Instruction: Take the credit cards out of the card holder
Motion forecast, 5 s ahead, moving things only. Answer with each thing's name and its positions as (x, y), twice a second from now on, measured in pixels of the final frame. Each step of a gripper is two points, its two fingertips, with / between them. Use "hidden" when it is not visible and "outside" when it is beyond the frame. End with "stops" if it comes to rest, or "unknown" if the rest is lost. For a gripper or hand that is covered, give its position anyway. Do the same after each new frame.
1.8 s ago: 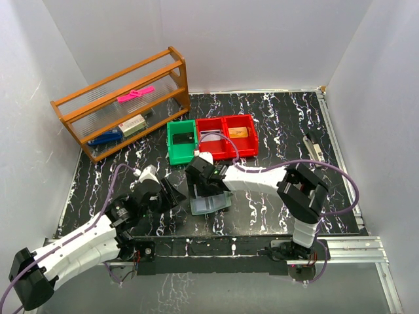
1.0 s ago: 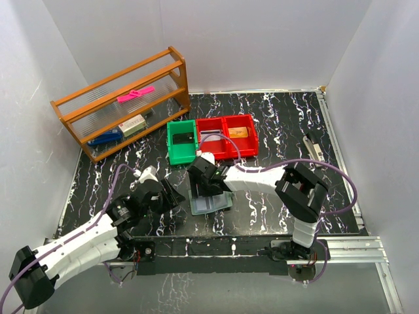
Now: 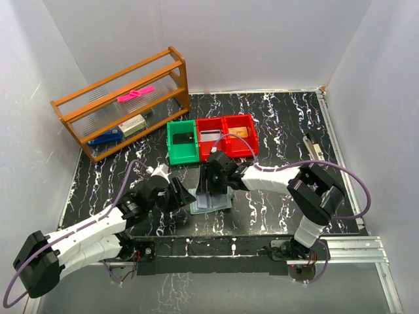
robot's left gripper: (185, 202)/(195, 198) (195, 203)/(204, 199) (200, 203)/(206, 201) (206, 202)/(214, 200) (217, 201)/(226, 199) (206, 192)/(217, 191) (204, 196)/(216, 194) (210, 198)/(221, 196) (213, 201)/(221, 198) (214, 202)/(218, 200) (215, 201)/(216, 200)
robot's right gripper: (197, 193)/(209, 194) (196, 193)/(207, 194) (195, 192)/(208, 193) (202, 182)/(220, 185) (219, 180)/(232, 184) (217, 186)/(222, 188) (224, 197)/(229, 198) stops

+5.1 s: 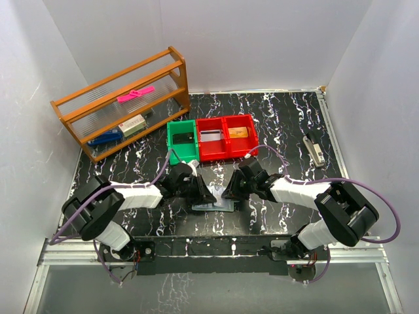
robot's left gripper: (215, 200)/(216, 200) (212, 200)/(213, 200) (212, 200)/(213, 200) (209, 200)/(209, 200) (209, 198)/(209, 198) (210, 202)/(213, 200) (211, 203)/(217, 201) (208, 201)/(217, 197) (212, 201)/(219, 197) (214, 201)/(215, 200) (208, 195)/(209, 195)
robot's right gripper: (223, 196)/(227, 197) (223, 195)/(227, 197) (223, 195)/(227, 197) (223, 195)/(227, 197) (221, 191)/(227, 193) (219, 196)/(224, 198) (220, 195)/(225, 197) (220, 195)/(225, 197) (220, 196)/(223, 197) (220, 195)/(224, 197) (218, 184)/(228, 188)

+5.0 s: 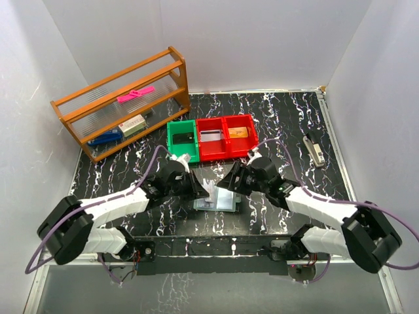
silver credit card: (208, 191) (209, 185) (212, 181) (216, 176) (221, 164) (222, 142) (213, 134) hidden hidden hidden (210, 135)
robot's left gripper: (208, 194)/(209, 194) (208, 189)/(208, 188) (211, 186)/(212, 186) (213, 185)/(214, 185) (188, 188)/(206, 181) (162, 188)/(182, 179) (149, 178)/(170, 170) (147, 177)/(169, 171) (147, 176)/(170, 172) (149, 177)/(171, 173) (152, 179)/(174, 174)
robot's right gripper: (218, 184)/(228, 188) (217, 179)/(223, 182) (214, 181)/(216, 182) (217, 178)/(217, 179) (224, 163)/(225, 163) (224, 144)/(226, 143) (212, 129)/(213, 127) (212, 136)/(213, 134) (209, 133)/(210, 131) (210, 139)/(211, 132) (207, 132)/(214, 120)

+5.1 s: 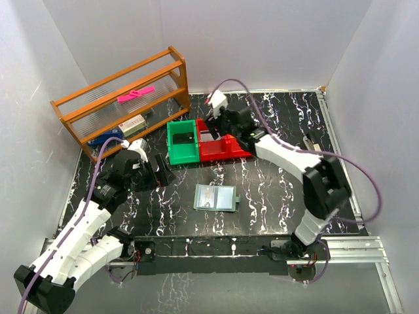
robot's left gripper: (154, 181)/(175, 176) (164, 186)/(183, 178) (176, 193)/(192, 185) (183, 195)/(195, 189) (197, 197)/(203, 195) (199, 199)/(200, 198) (199, 202)/(200, 202) (196, 202)/(199, 202) (199, 196)/(207, 194) (201, 200)/(203, 200) (200, 201)/(202, 200)
robot's right gripper: (208, 127)/(220, 117) (216, 186)/(224, 188) (210, 191)/(216, 194) (212, 197)/(215, 199) stops

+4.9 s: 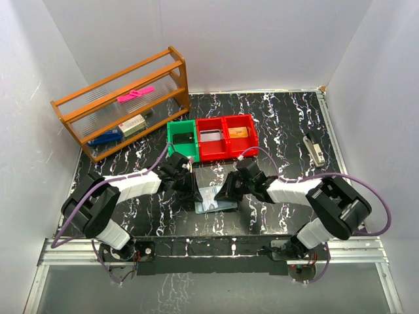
robot's left gripper: (201, 201)/(202, 200) (199, 202)/(201, 202) (203, 194)/(212, 193) (203, 201)/(208, 200) (203, 201)/(207, 201) (203, 202)/(206, 202) (203, 202)/(206, 202) (205, 198)/(213, 197) (207, 201)/(212, 200) stops

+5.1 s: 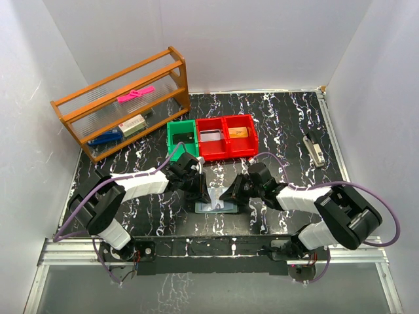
silver credit card: (217, 199) (217, 199) (221, 194) (224, 186) (219, 168) (215, 150) (211, 135) (210, 133) (209, 133) hidden hidden
robot's left gripper: (206, 202)/(210, 201) (206, 202)/(210, 202) (206, 202)/(210, 202) (197, 198)/(208, 197) (157, 176)/(179, 170) (135, 164)/(159, 161) (130, 170)/(155, 167) stops
robot's right gripper: (220, 197)/(222, 198) (217, 198)/(220, 200) (222, 195)/(223, 196) (225, 186)/(226, 187) (230, 170)/(231, 169) (219, 149)/(220, 148) (213, 138)/(215, 136) (213, 136)/(214, 135) (211, 127)/(212, 125) (211, 130)/(211, 126) (210, 140)/(212, 127)

